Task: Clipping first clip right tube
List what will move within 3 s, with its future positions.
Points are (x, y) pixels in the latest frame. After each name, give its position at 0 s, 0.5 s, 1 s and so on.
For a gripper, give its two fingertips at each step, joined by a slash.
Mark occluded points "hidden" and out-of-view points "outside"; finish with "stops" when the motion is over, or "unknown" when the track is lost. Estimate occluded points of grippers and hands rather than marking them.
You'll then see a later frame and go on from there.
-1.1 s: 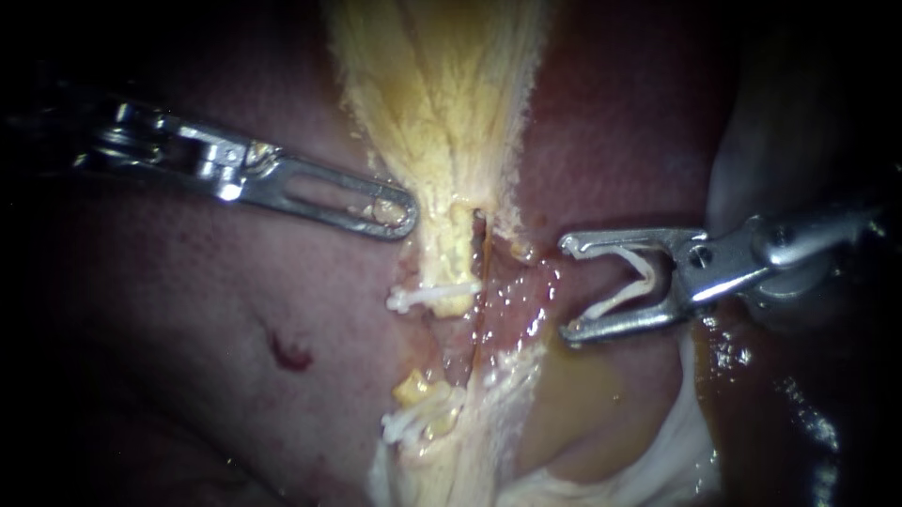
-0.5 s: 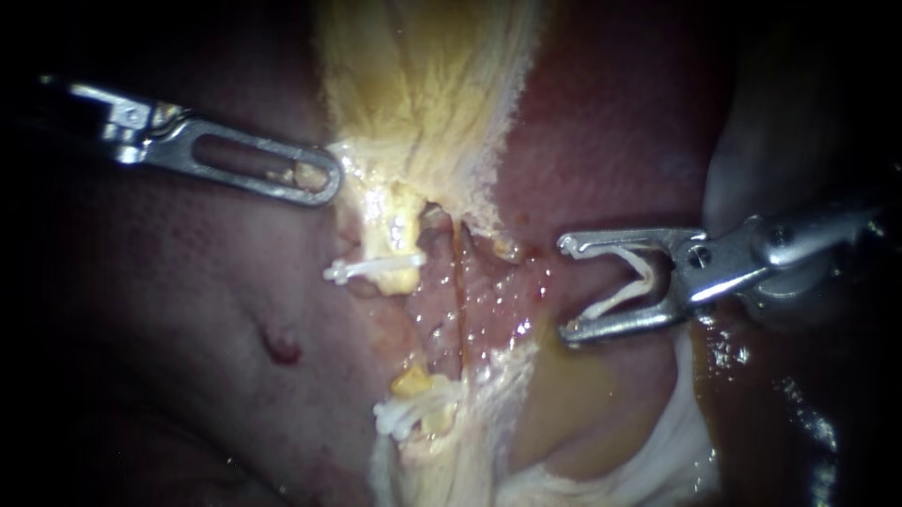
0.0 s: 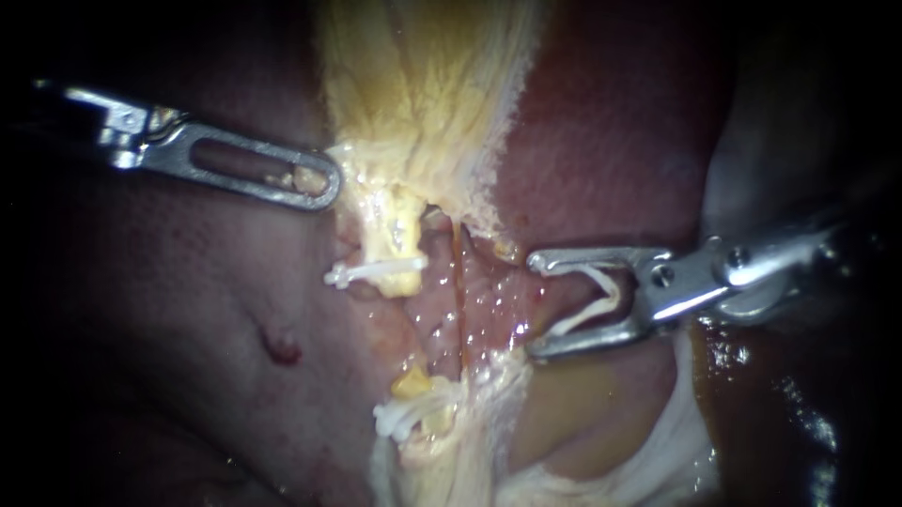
white polymer clip: (586, 299) (524, 327) (476, 346) (479, 366) (479, 380) (476, 379) (472, 372)
right gripper: (530, 261)/(528, 351) (476, 296)/(475, 373) (426, 318)/(427, 392) (421, 337)/(427, 413) (417, 356)/(430, 431) (417, 363)/(428, 416) (418, 368)/(423, 390)

